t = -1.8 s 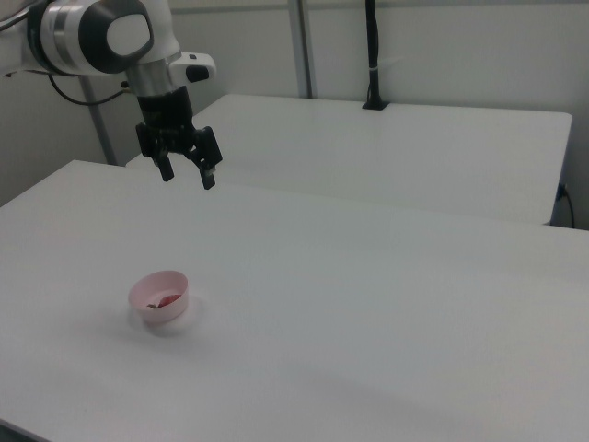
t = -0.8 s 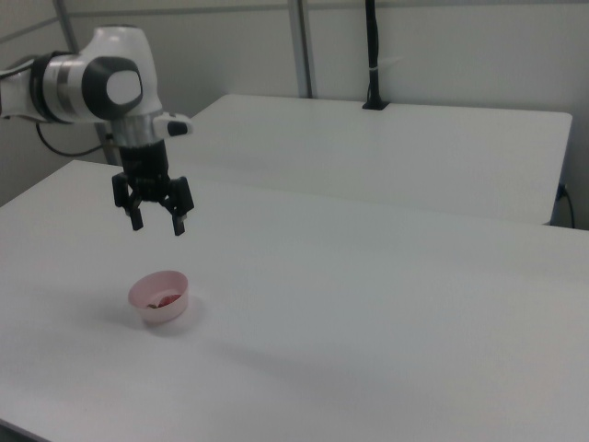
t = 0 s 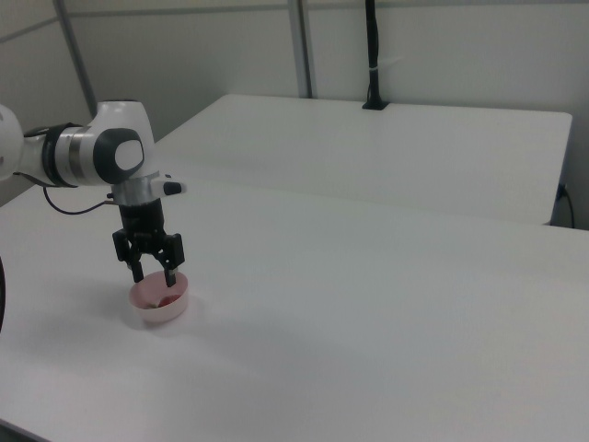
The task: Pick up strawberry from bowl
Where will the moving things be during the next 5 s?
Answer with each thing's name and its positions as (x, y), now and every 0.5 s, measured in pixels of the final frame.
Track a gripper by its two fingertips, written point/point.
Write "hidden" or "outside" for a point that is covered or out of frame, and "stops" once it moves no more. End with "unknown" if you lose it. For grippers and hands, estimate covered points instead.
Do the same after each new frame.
red strawberry: (165, 303) (161, 304) (158, 305) (155, 305) (152, 306) (152, 307) (153, 307) (154, 306) (159, 297) (159, 293) (157, 292)
gripper: (171, 285)/(141, 281) (176, 295)/(147, 291) (174, 305)/(146, 303) (168, 304)/(149, 303) (170, 290)/(152, 288) (172, 297)/(138, 295) (169, 311)/(139, 310) (162, 318)/(146, 318) (163, 312)/(148, 312) (164, 274)/(156, 274) (169, 275)/(154, 274)

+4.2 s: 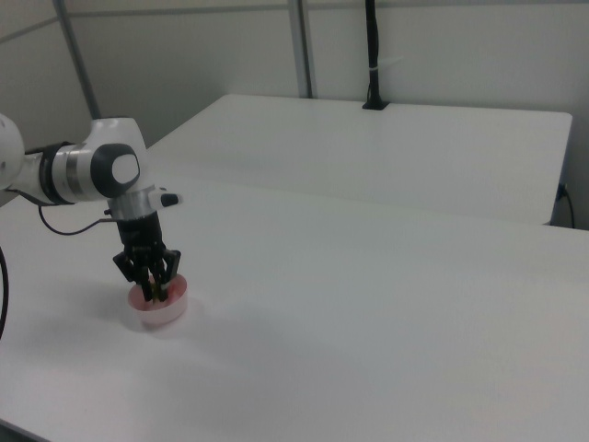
red strawberry: (161, 294) (159, 293) (156, 291) (154, 290) (155, 292) (156, 293) (156, 293) (155, 293) (155, 292) (151, 296) (146, 301)
pink bowl: (157, 298) (153, 298) (149, 297) (145, 297) (148, 295) (150, 294) (150, 294) (151, 293) (152, 292) (149, 295) (146, 298)
gripper: (164, 301)/(151, 301) (166, 264)/(158, 264) (175, 283)/(149, 282) (182, 306)/(152, 308) (182, 303)/(151, 305) (179, 266)/(147, 266) (171, 270)/(153, 259) (170, 293)/(157, 280) (172, 301)/(159, 289) (170, 297)/(165, 292) (167, 296)/(162, 291)

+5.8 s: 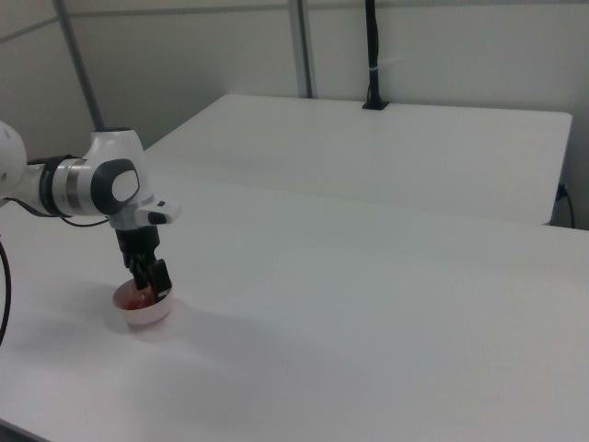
red strawberry: (141, 301) (138, 302) (136, 304) (135, 305) (134, 305) (134, 305) (134, 305) (132, 302) (128, 299) (125, 295) (162, 260)
gripper: (162, 305)/(144, 290) (154, 310)/(144, 301) (151, 304)/(145, 298) (150, 282)/(144, 276) (149, 298)/(117, 288) (152, 300)/(118, 291) (150, 312)/(120, 304) (145, 318)/(123, 312) (144, 314)/(129, 310) (140, 311)/(125, 307) (158, 241)/(142, 236)

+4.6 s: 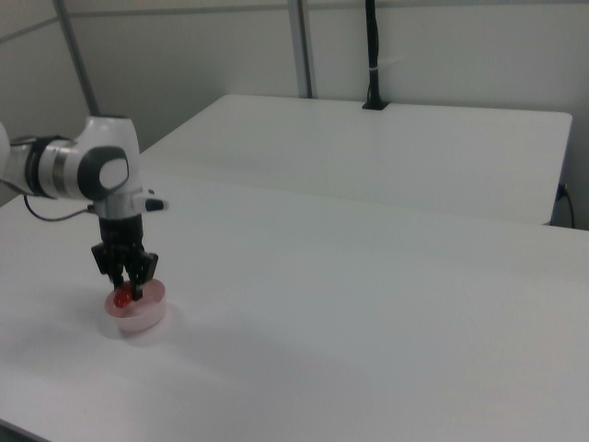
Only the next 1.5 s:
red strawberry: (124, 295) (173, 249) (207, 257) (237, 281)
gripper: (138, 300)/(122, 296) (175, 239)/(160, 234) (251, 280)/(236, 275) (270, 289)/(240, 279)

